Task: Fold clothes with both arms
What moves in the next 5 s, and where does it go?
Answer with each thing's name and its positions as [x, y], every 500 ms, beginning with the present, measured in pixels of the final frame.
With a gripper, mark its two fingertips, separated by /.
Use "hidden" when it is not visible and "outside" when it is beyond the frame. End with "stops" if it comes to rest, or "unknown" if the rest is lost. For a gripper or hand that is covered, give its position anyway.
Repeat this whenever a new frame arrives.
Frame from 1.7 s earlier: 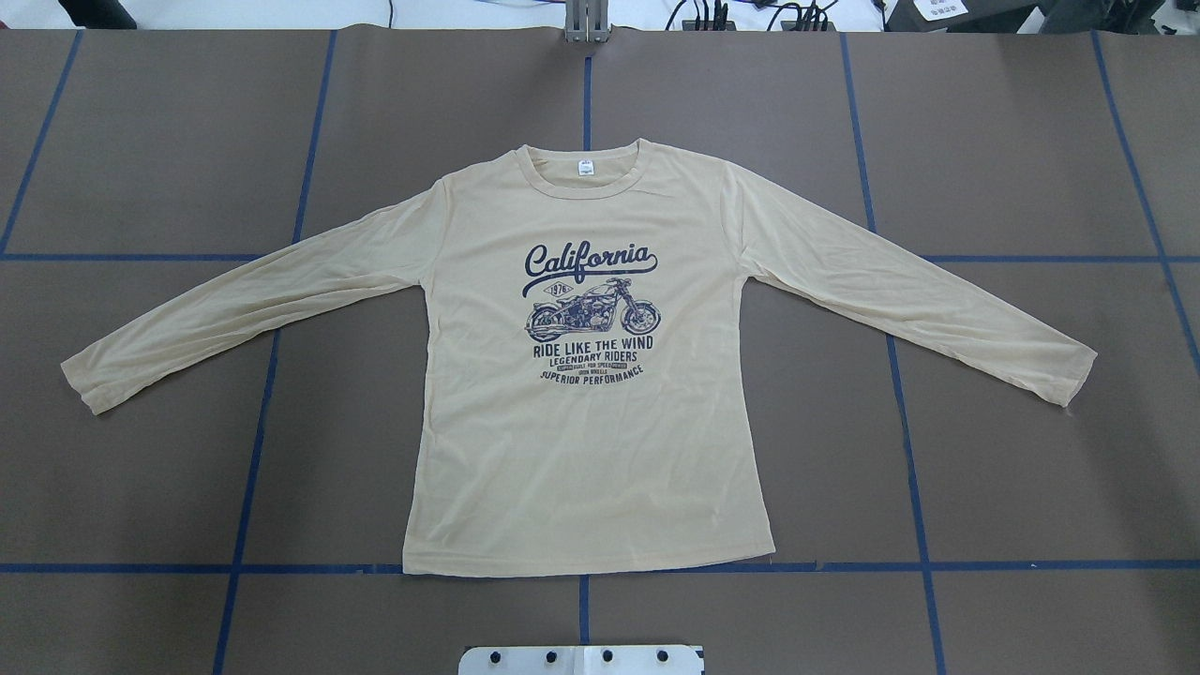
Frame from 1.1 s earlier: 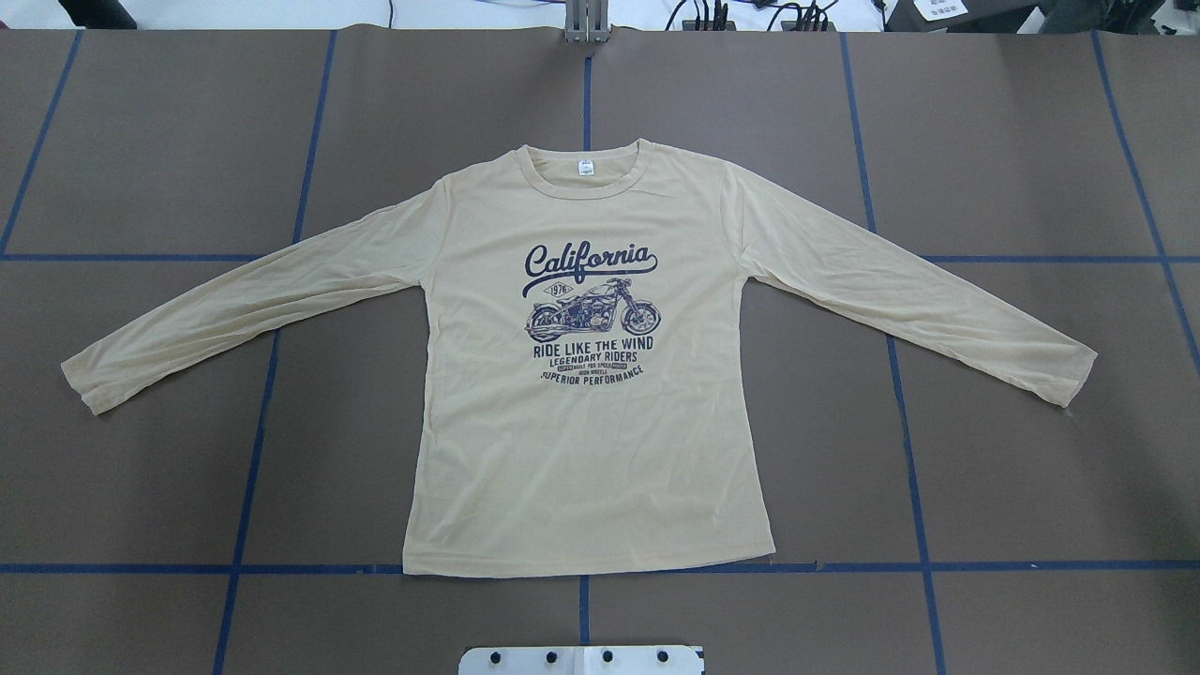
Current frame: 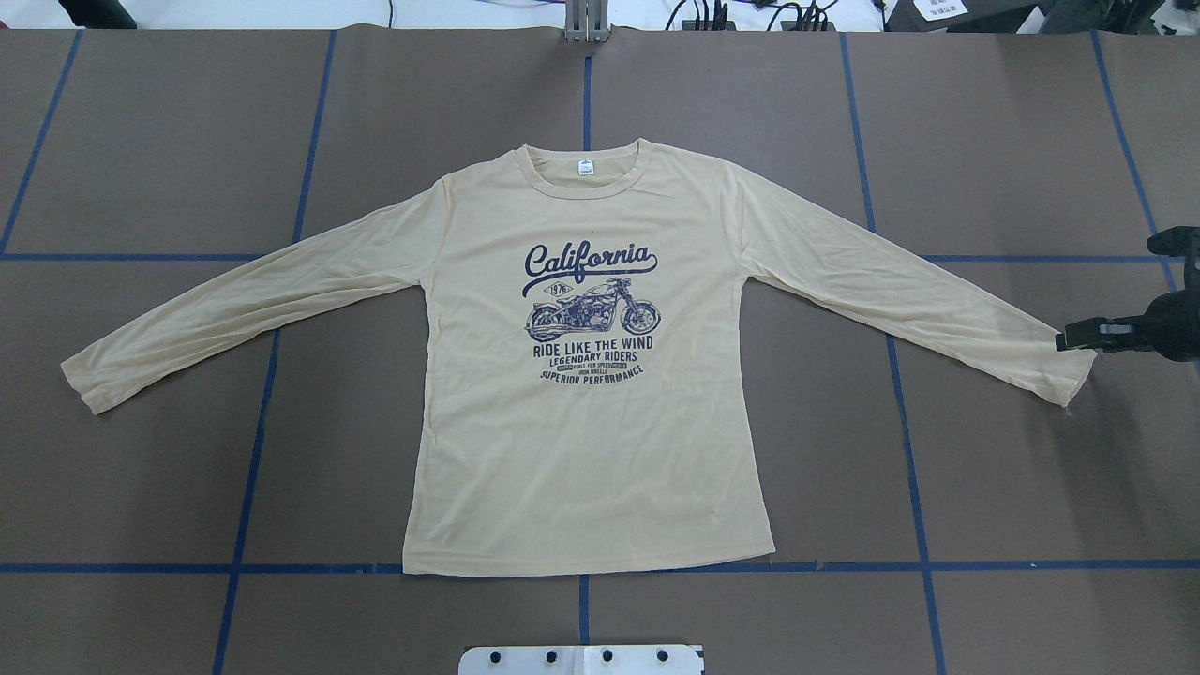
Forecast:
cream long-sleeve shirt: [585, 347] [585, 347] [585, 347] [585, 347] [585, 347] [585, 347] [585, 345] [581, 341] [555, 343] [546, 344] [536, 349]
robot's right gripper: [1059, 343]/[1112, 345] [1065, 344]/[1102, 345] [1069, 346]/[1103, 348] [1070, 348]/[1097, 349] [1080, 350]/[1086, 350] [1080, 346]/[1080, 346] [1071, 295]/[1071, 295] [974, 184]/[974, 184] [780, 143]/[780, 143] [566, 98]/[566, 98] [446, 123]/[446, 123]

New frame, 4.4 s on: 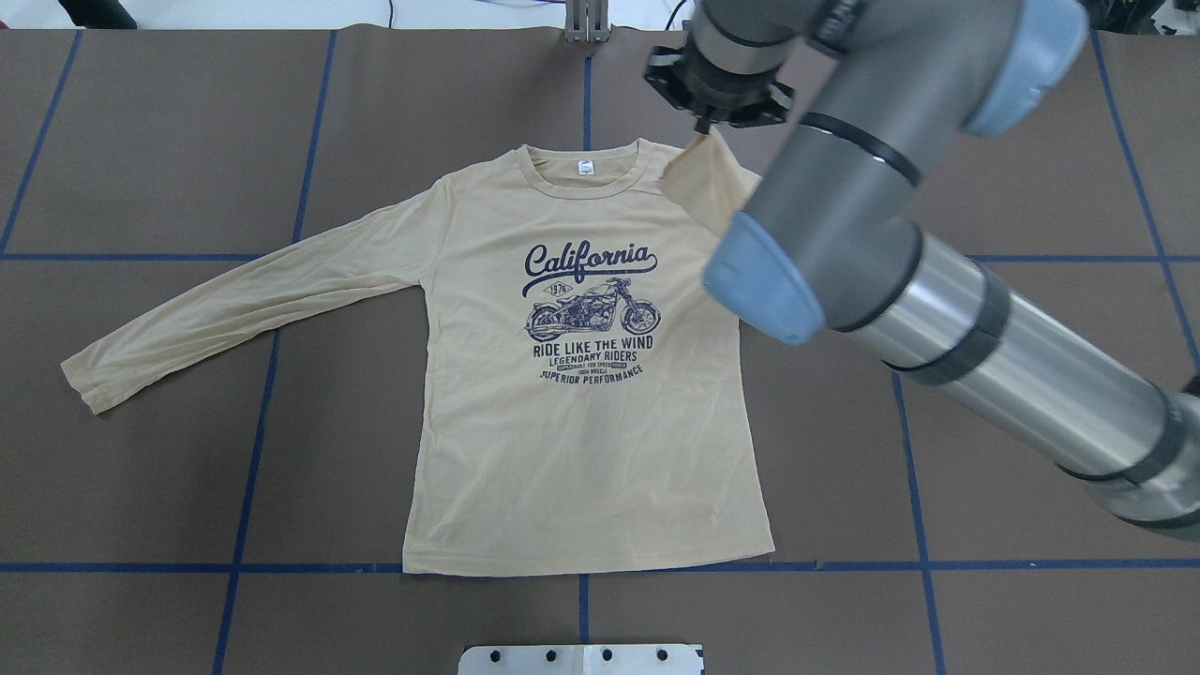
robot's left gripper: outside outside outside outside outside outside outside/[45, 327] [51, 348]/[109, 375] [76, 372]/[117, 392] [88, 385]/[112, 396] [92, 396]/[92, 397]
robot's right gripper: [600, 103]/[600, 103] [458, 116]/[458, 116] [400, 138]/[400, 138] [344, 95]/[398, 123] [402, 62]/[479, 102] [585, 110]/[666, 136] [823, 181]/[910, 188] [965, 224]/[1052, 222] [981, 231]/[1068, 228] stops

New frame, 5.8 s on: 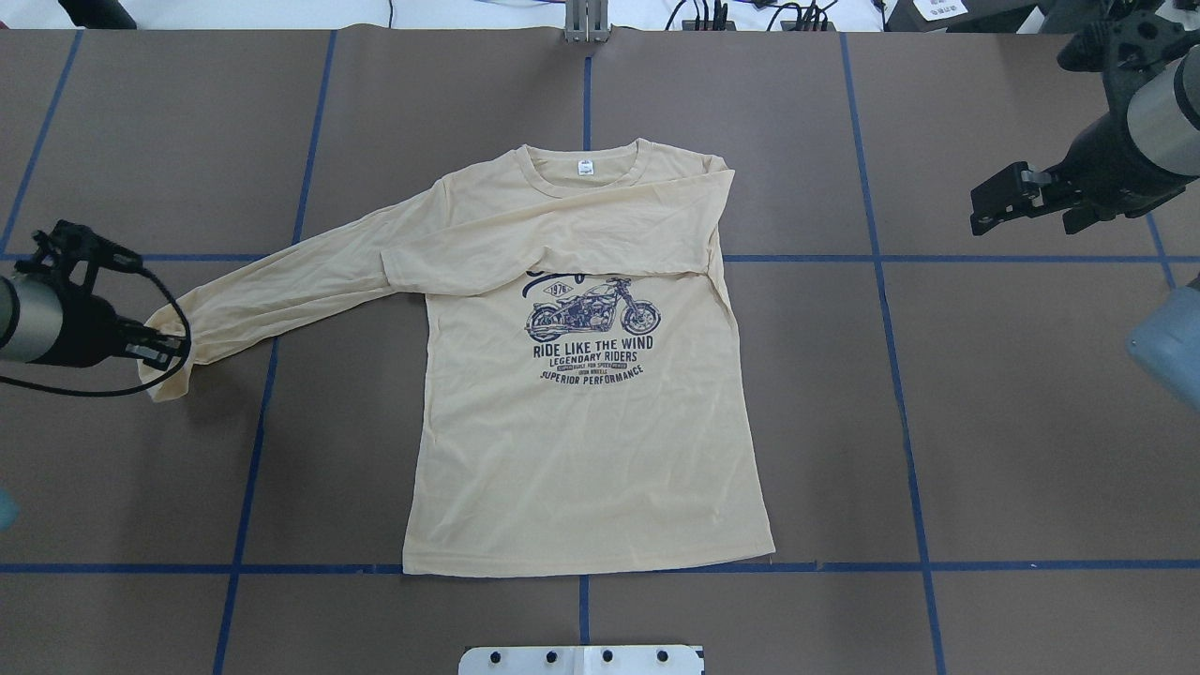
cream long-sleeve shirt: [542, 354] [552, 353] [563, 355] [575, 358] stops
robot's left gripper: [189, 345]/[190, 346] [323, 262]/[324, 263] [454, 198]/[455, 198] [589, 181]/[590, 181] [691, 230]/[694, 230] [692, 242]/[757, 232] [670, 247]/[747, 242] [542, 294]/[619, 296] [380, 363]/[455, 375] [350, 455]/[423, 460] [366, 521]/[436, 523]
robot's right gripper: [977, 227]/[1063, 226] [976, 227]/[1062, 225] [975, 226]/[1062, 225] [975, 227]/[1061, 225] [974, 227]/[1061, 226] [972, 226]/[1058, 224] [968, 225]/[1053, 224] [875, 264]/[957, 274] [770, 372]/[850, 387] [734, 438]/[813, 454] [732, 445]/[811, 462]

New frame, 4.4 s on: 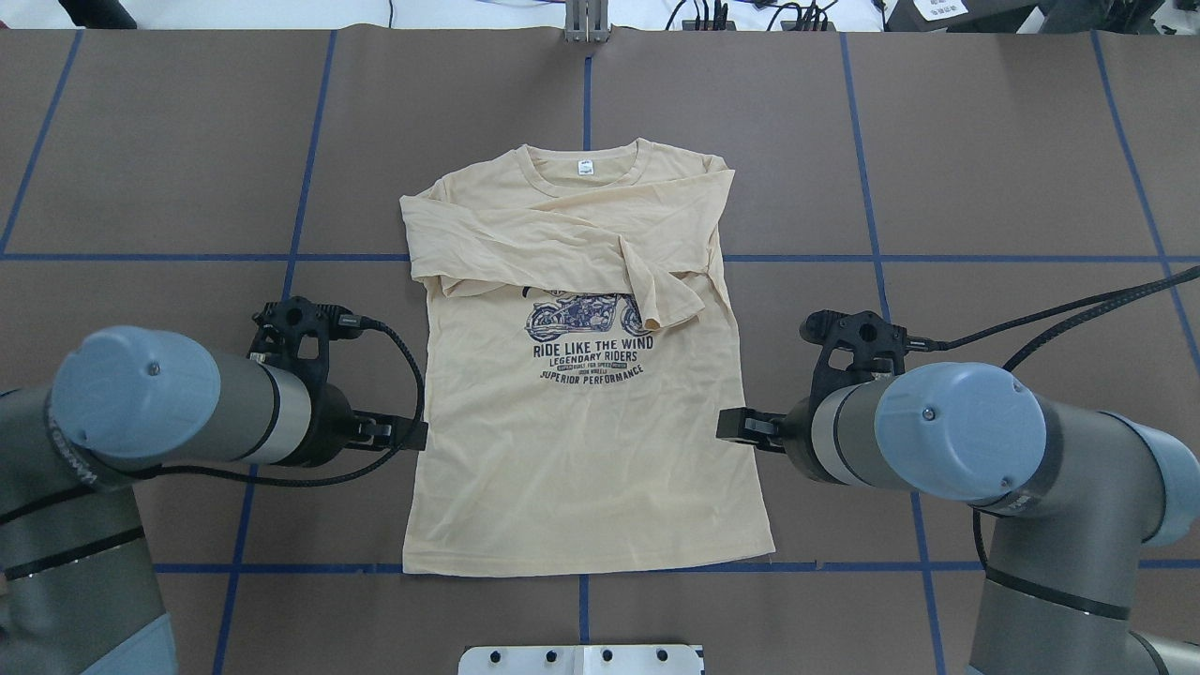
robot's left gripper: [348, 437]/[421, 443] [364, 516]/[436, 518] [385, 543]/[428, 544] [394, 554]/[423, 556] [401, 560]/[424, 562] [417, 565]/[417, 565] stops
robot's right gripper: [736, 433]/[815, 449] [732, 445]/[811, 462] [731, 447]/[811, 464] [732, 447]/[811, 464] [733, 447]/[812, 464] [734, 463]/[813, 479] [730, 494]/[802, 508] [738, 504]/[782, 512] [746, 518]/[781, 524] [746, 528]/[779, 534] [745, 536]/[775, 541]

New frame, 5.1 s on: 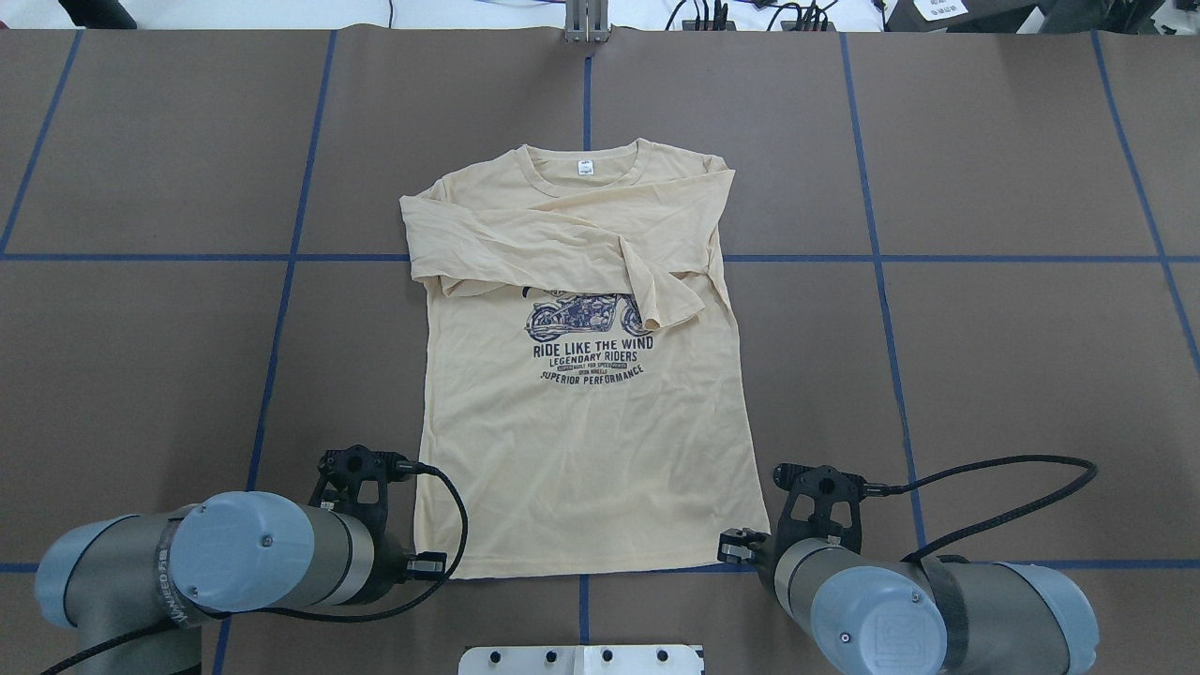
cream long-sleeve shirt: [583, 362] [583, 362] [585, 385] [589, 450] [589, 464] [581, 404] [574, 380] stops
robot's left gripper: [420, 567]/[420, 567] [420, 567]/[421, 567] [422, 586]/[423, 586] outside [381, 615]/[382, 615] [367, 382]/[367, 382] [363, 311]/[364, 311] [386, 291]/[387, 291] [383, 287]/[397, 289] [352, 291]/[419, 307] [364, 396]/[432, 406]
robot's right gripper: [745, 536]/[774, 541] [752, 538]/[753, 538] [764, 538]/[766, 538] [844, 629]/[846, 630] [816, 556]/[817, 556] [769, 363]/[771, 363] [735, 281]/[736, 282] [712, 254]/[714, 255] [709, 247]/[718, 250] [704, 218]/[765, 239] [732, 224]/[799, 244]

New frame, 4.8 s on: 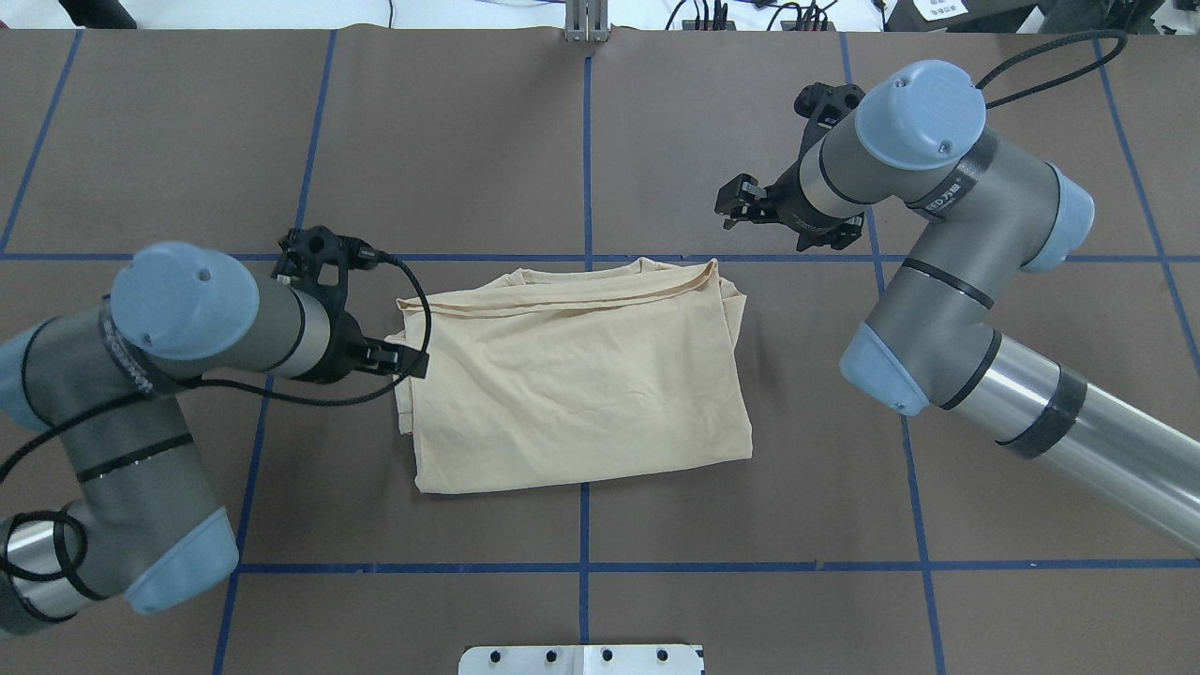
cream long-sleeve shirt: [572, 377] [572, 377] [572, 377] [572, 377] [572, 374] [530, 339] [457, 282] [444, 266] stops
robot's left gripper: [349, 353]/[418, 366] [383, 452]/[450, 462] [404, 477]/[448, 484] [423, 485]/[437, 488] [416, 463]/[416, 463] [349, 320]/[350, 321] [357, 149]/[358, 149] [351, 115]/[369, 124] [303, 130]/[361, 160] [295, 137]/[354, 167] [295, 138]/[354, 168]
robot's right gripper: [729, 223]/[795, 244] [733, 223]/[800, 243] [735, 224]/[801, 244] [735, 224]/[801, 244] [734, 224]/[800, 243] [732, 225]/[798, 245] [727, 226]/[794, 245] [710, 227]/[777, 247] [609, 239]/[673, 266] [535, 294]/[592, 317] [542, 317]/[572, 328]

